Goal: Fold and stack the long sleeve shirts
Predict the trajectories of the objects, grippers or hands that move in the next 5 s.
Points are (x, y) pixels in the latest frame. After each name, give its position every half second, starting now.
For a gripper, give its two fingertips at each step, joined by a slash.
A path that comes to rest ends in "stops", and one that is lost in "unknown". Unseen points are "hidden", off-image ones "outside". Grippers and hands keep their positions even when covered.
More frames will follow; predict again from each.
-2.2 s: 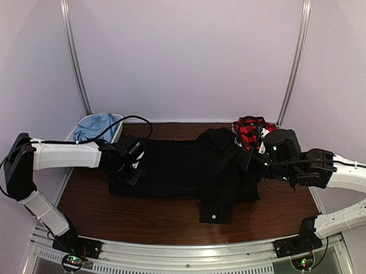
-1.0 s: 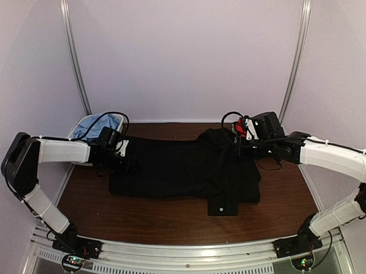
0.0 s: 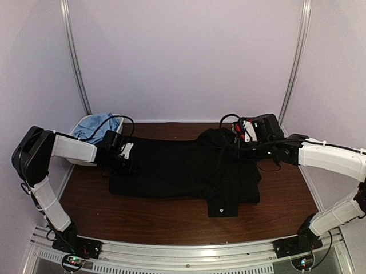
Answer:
left gripper: (136, 174)/(139, 169) (134, 174)/(136, 170) (126, 176)/(128, 172) (118, 179)/(120, 174) (115, 182)/(118, 178) (114, 182)/(117, 179) (120, 172)/(122, 166) (123, 166)/(124, 160) (125, 164)/(125, 159) (128, 162)/(128, 157) (132, 160)/(132, 156)
right gripper: (229, 155)/(229, 151) (229, 156)/(229, 153) (231, 156)/(231, 153) (232, 156)/(233, 153) (232, 156)/(232, 152) (233, 155)/(232, 151) (230, 175)/(229, 168) (227, 201)/(226, 194) (224, 210)/(224, 206) (232, 189)/(232, 186) (246, 152)/(247, 150)

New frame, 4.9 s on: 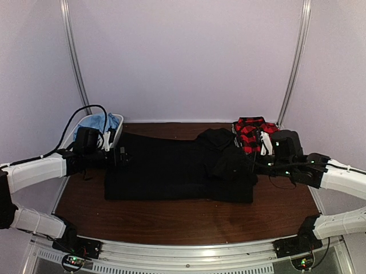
black long sleeve shirt: (181, 168) (185, 163) (190, 157) (189, 158) (188, 157) (188, 156) (184, 163) (182, 165) stops
left gripper: (130, 160)/(130, 156) (135, 167)/(135, 162) (139, 176)/(139, 171) (139, 188)/(139, 183) (139, 194)/(140, 188) (140, 194)/(140, 189) (141, 192)/(141, 186) (160, 177)/(159, 173) (179, 162)/(178, 159) (191, 156)/(190, 153) (198, 152)/(198, 150)
right gripper: (244, 163)/(244, 161) (248, 118)/(249, 116) (250, 77)/(251, 74) (240, 88)/(240, 85) (233, 84)/(233, 81) (229, 81)/(229, 78) (229, 109)/(229, 106) (220, 123)/(220, 120) (210, 136)/(210, 133) (207, 137)/(207, 135) (206, 140)/(206, 137)

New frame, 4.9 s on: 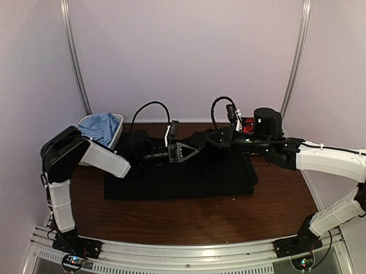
left gripper: (200, 151)/(200, 149) (184, 162)/(184, 159) (167, 172)/(168, 170) (149, 181)/(151, 179) (137, 184)/(139, 182) (132, 182)/(135, 178) (135, 181)/(137, 176) (140, 194)/(144, 189) (137, 200)/(143, 194) (131, 195)/(136, 192) (125, 195)/(130, 194)
right gripper: (205, 138)/(205, 135) (214, 152)/(213, 147) (222, 165)/(221, 159) (225, 173)/(225, 166) (224, 176)/(223, 170) (223, 179)/(223, 173) (222, 181)/(222, 175) (221, 182)/(221, 176) (220, 183)/(220, 177) (220, 182)/(220, 176) (221, 178)/(220, 172)

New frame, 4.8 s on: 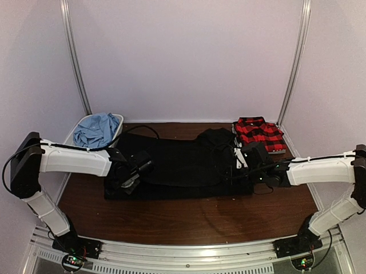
left gripper: (126, 193)/(130, 191) (125, 198)/(130, 198) (125, 200)/(130, 201) (126, 202)/(131, 203) (126, 200)/(131, 201) (125, 198)/(130, 199) (126, 199)/(130, 200) (129, 206)/(134, 206) (137, 202)/(142, 202) (142, 195)/(148, 195) (141, 199)/(144, 198)
right gripper: (221, 179)/(220, 172) (221, 177)/(220, 171) (221, 177)/(220, 171) (221, 177)/(220, 171) (220, 177)/(220, 171) (220, 178)/(219, 172) (220, 179)/(219, 172) (221, 178)/(220, 172) (224, 179)/(223, 173) (229, 187)/(228, 182) (236, 196)/(235, 192)

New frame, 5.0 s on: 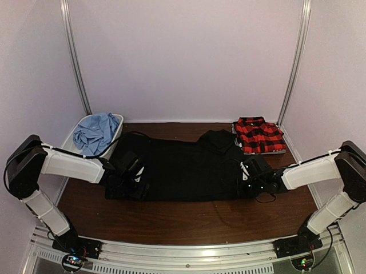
black long sleeve shirt: (182, 170) (182, 176) (183, 182) (183, 189) stops
left gripper: (141, 199)/(144, 197) (144, 203)/(148, 202) (146, 207)/(152, 207) (149, 211)/(155, 211) (148, 202)/(154, 201) (147, 194)/(153, 192) (144, 189)/(148, 186) (136, 169)/(140, 164) (131, 152)/(135, 147) (128, 150)/(134, 148) (123, 153)/(126, 152)
right gripper: (236, 196)/(235, 193) (233, 187)/(232, 183) (230, 178)/(228, 173) (228, 168)/(225, 163) (224, 164)/(220, 159) (220, 160)/(217, 157) (225, 144)/(223, 142) (235, 128)/(234, 125) (240, 130)/(239, 126) (254, 125)/(254, 123) (256, 124)/(256, 121)

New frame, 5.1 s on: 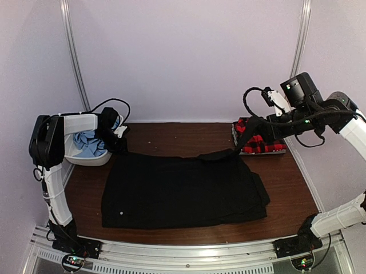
black long sleeve shirt: (184, 188) (183, 187) (183, 189) (184, 194) stops
left gripper: (122, 154)/(125, 152) (118, 149)/(121, 148) (114, 153)/(117, 151) (112, 163)/(115, 161) (111, 165)/(116, 162) (118, 163)/(125, 157) (125, 168)/(132, 162) (131, 172)/(138, 167) (131, 170)/(136, 163) (144, 169)/(150, 162) (167, 173)/(176, 164)
right gripper: (257, 124)/(257, 121) (268, 126)/(268, 123) (288, 146)/(288, 143) (297, 168)/(297, 164) (298, 171)/(298, 167) (294, 169)/(294, 165) (272, 160)/(272, 157) (245, 155)/(243, 153) (211, 168)/(209, 165) (210, 175)/(203, 171) (236, 174)/(230, 168)

